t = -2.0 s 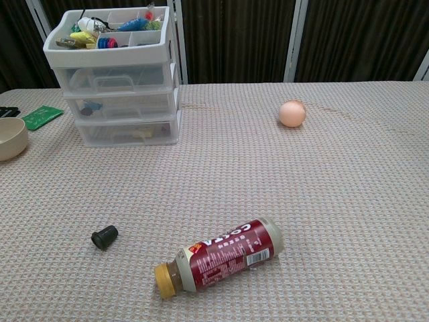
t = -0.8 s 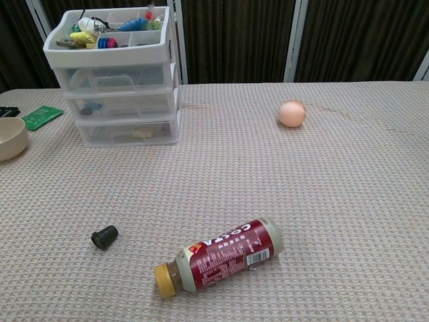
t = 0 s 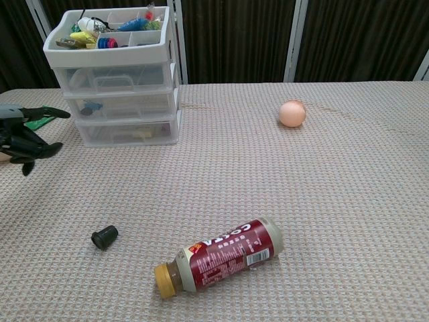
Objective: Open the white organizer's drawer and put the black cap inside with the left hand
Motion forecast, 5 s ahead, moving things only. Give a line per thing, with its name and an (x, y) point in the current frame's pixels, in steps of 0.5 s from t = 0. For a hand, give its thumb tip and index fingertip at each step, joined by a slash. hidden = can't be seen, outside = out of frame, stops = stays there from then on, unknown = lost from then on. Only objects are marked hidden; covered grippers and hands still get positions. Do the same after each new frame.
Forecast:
left robot hand: (25, 174)/(70, 115) (88, 176)/(114, 128) (103, 177)/(119, 134) (115, 178)/(126, 139) (120, 175)/(129, 138) (127, 174)/(135, 139) (135, 173)/(142, 139) (140, 172)/(147, 139) (138, 180)/(150, 144) (121, 193)/(147, 156) (80, 162)/(124, 125)

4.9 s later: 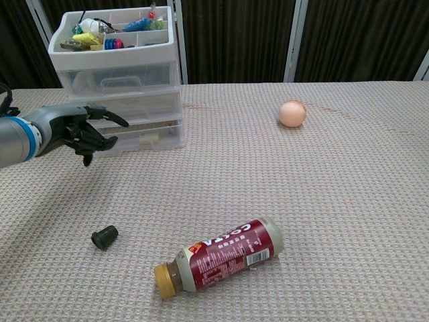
clear plastic drawer: (135, 133) (135, 133) (135, 133) (134, 134) (131, 143) (129, 146) stops
left robot hand: (86, 165)/(127, 125) (56, 150)/(109, 122) (57, 157)/(108, 132) (62, 164)/(111, 138) (46, 175)/(101, 147) (36, 183)/(95, 153) (65, 184)/(103, 146) (78, 213)/(108, 170) (80, 247)/(113, 210) (89, 251)/(121, 216) (92, 248)/(114, 224)

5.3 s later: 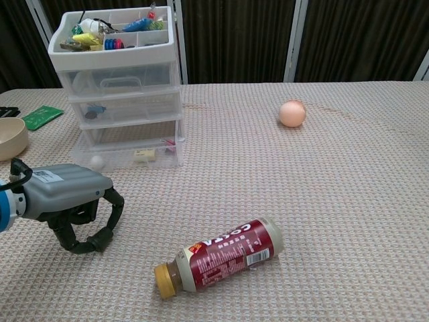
black cap: (101, 239) (105, 215) (110, 157) (120, 146) (122, 155) (122, 156) (122, 156) (122, 156) (121, 154) (122, 150) (127, 141)
clear plastic drawer: (129, 146) (129, 146) (129, 146) (129, 146) (129, 146) (129, 146) (129, 146) (129, 146) (129, 146) (129, 142) (132, 134)
left robot hand: (93, 247)/(109, 229) (98, 223)/(113, 205) (105, 164)/(116, 147) (114, 134)/(125, 116) (113, 133)/(128, 112) (91, 156)/(121, 139) (69, 180)/(111, 170) (66, 191)/(109, 185) (70, 196)/(112, 190) (75, 193)/(114, 185) (75, 182)/(110, 174)

